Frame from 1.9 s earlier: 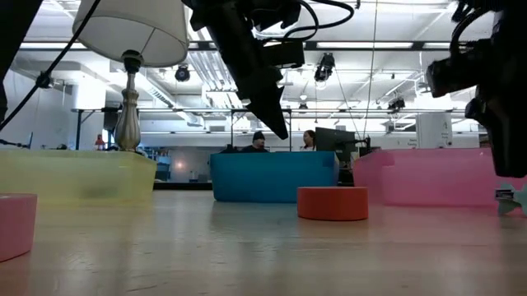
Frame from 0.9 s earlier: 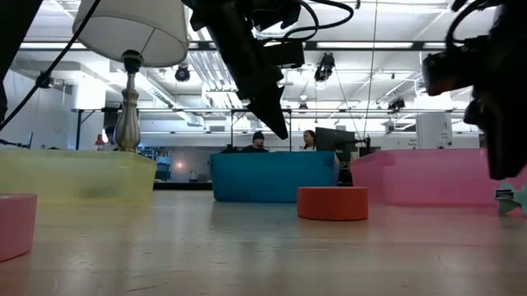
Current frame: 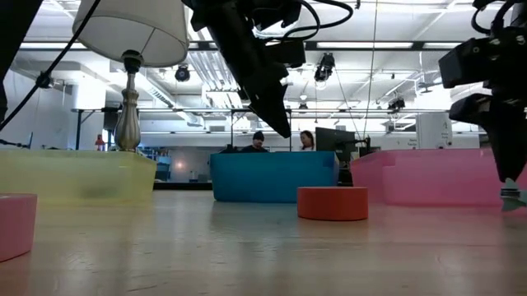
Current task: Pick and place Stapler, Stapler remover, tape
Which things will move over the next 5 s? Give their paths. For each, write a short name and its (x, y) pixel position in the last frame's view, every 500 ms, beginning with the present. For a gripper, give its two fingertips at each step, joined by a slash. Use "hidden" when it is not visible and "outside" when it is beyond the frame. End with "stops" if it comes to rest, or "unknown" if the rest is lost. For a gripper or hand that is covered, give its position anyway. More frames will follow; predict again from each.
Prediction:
teal staple remover: (515, 196) (518, 198) (501, 189) (454, 164) (394, 134) (314, 94) hidden hidden hidden hidden hidden
robot's left gripper: (282, 134)/(286, 136) (282, 134)/(287, 136) (282, 134)/(287, 136) (272, 136)/(276, 138) (239, 58)/(241, 56) (182, 71)/(184, 71) (177, 85)/(180, 85) (179, 84)/(181, 84) (179, 84)/(181, 84) (171, 100)/(173, 101) (170, 106)/(168, 105)
robot's right gripper: outside/(511, 184) outside outside outside/(518, 216) (353, 94)/(352, 95) (288, 85)/(293, 88) (282, 145)/(288, 147) (290, 176)/(297, 173) (282, 153)/(289, 150) (301, 106)/(309, 113) (328, 161)/(341, 167)

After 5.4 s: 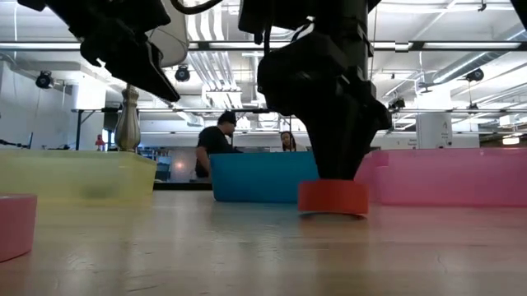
red tape roll: (333, 198) (327, 196) (324, 203) (335, 175) (351, 129) (381, 115) hidden hidden hidden hidden hidden
robot's left gripper: (179, 97)/(176, 97) (192, 84)/(188, 85) (192, 84)/(188, 85) (192, 84)/(189, 85) (192, 84)/(188, 85) (192, 84)/(188, 85) (192, 84)/(188, 85) (192, 84)/(188, 85) (192, 84)/(188, 85) (191, 84)/(188, 85) (176, 98)/(168, 94)
robot's right gripper: (331, 188)/(344, 190) (330, 185)/(340, 187) (331, 188)/(342, 190) (336, 206)/(340, 206) (350, 148)/(351, 149) (377, 108)/(379, 108) (406, 166)/(409, 164) (391, 160)/(396, 155) (378, 150)/(383, 147) (358, 135)/(364, 133) (344, 120)/(351, 120)

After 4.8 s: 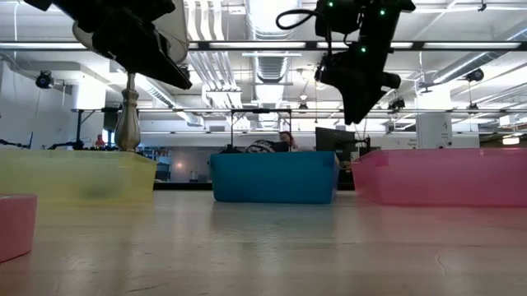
red tape roll: hidden hidden hidden hidden hidden (46, 106) (180, 71) (242, 87) (258, 86) (260, 83) (261, 78)
robot's left gripper: (190, 86)/(188, 86) (111, 111)/(88, 100) outside outside outside (12, 136)/outside (199, 55)/(201, 55) (236, 89)/(239, 90) (253, 79)/(257, 80) (251, 75)/(255, 76) (254, 68)/(257, 69)
robot's right gripper: (348, 125)/(355, 124) (332, 114)/(338, 114) (336, 128)/(342, 127) (330, 137)/(336, 136) (330, 139)/(336, 138) (315, 130)/(321, 132) (291, 99)/(294, 104) (259, 56)/(265, 60) (264, 67)/(271, 71) (265, 69)/(273, 74) (263, 71)/(274, 78)

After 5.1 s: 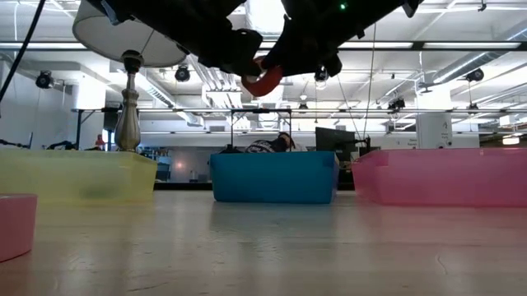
red tape roll: (261, 76) (264, 83) (321, 107) hidden hidden hidden hidden hidden hidden hidden hidden
robot's left gripper: (254, 68)/(257, 69) (253, 70)/(259, 73) (251, 76)/(259, 82) (251, 78)/(259, 83) (251, 78)/(259, 84) (253, 79)/(260, 84) (254, 79)/(261, 84) (253, 84)/(260, 89) (275, 88)/(276, 88) (187, 128)/(165, 114) (58, 94)/outside
robot's right gripper: (263, 71)/(273, 78) (266, 75)/(271, 79) (296, 90)/(301, 92) (407, 139)/(414, 137) (387, 173)/(390, 174) (390, 178)/(396, 175) (386, 170)/(393, 167) (380, 144)/(386, 145) (418, 121)/(415, 128) (427, 119)/(424, 126) (427, 119)/(421, 125)

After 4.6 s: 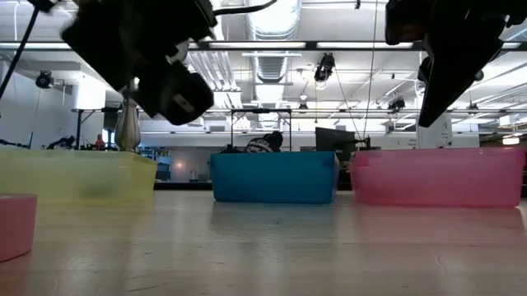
pink tape roll: (3, 227) (3, 227) (3, 226) (2, 224) (0, 222) (54, 205) (169, 160) (241, 120) (272, 92) (280, 79) (282, 69)
robot's left gripper: (156, 111)/(127, 87) (70, 95)/(4, 61) (71, 181)/(18, 165) (79, 165)/(30, 145) (38, 209)/outside (79, 200)/(71, 201) (202, 157)/(197, 162) (262, 79)/(263, 82) (275, 73)/(276, 76) (270, 76)/(272, 78) (275, 61)/(277, 62)
robot's right gripper: (427, 119)/(423, 126) (428, 119)/(420, 125) (433, 120)/(408, 119) (393, 86)/(366, 81) (394, 88)/(369, 86) (388, 83)/(364, 82) (350, 49)/(333, 54) (297, 54)/(305, 66) (289, 67)/(302, 81) (290, 58)/(302, 72) (281, 49)/(294, 64)

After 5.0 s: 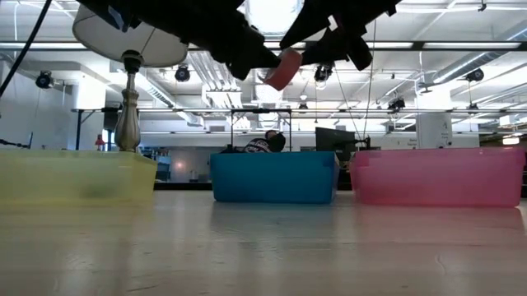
pink tape roll: (282, 69) (287, 70) (290, 74) (348, 111) (403, 150) (403, 168) (412, 186) (413, 195) stops
robot's left gripper: (275, 61)/(277, 62) (277, 55)/(279, 57) (277, 58)/(279, 60) (272, 69)/(278, 74) (269, 75)/(275, 81) (268, 76)/(275, 83) (268, 79)/(274, 85) (271, 81)/(277, 87) (271, 81)/(277, 87) (270, 85)/(277, 90) (268, 90)/(275, 95)
robot's right gripper: (281, 49)/(294, 64) (281, 57)/(292, 68) (287, 65)/(294, 71) (314, 76)/(320, 81) (401, 148)/(406, 151) (392, 155)/(395, 161) (415, 182)/(419, 186) (419, 188)/(422, 190) (404, 162)/(407, 164) (400, 137)/(403, 141) (390, 113)/(392, 120)

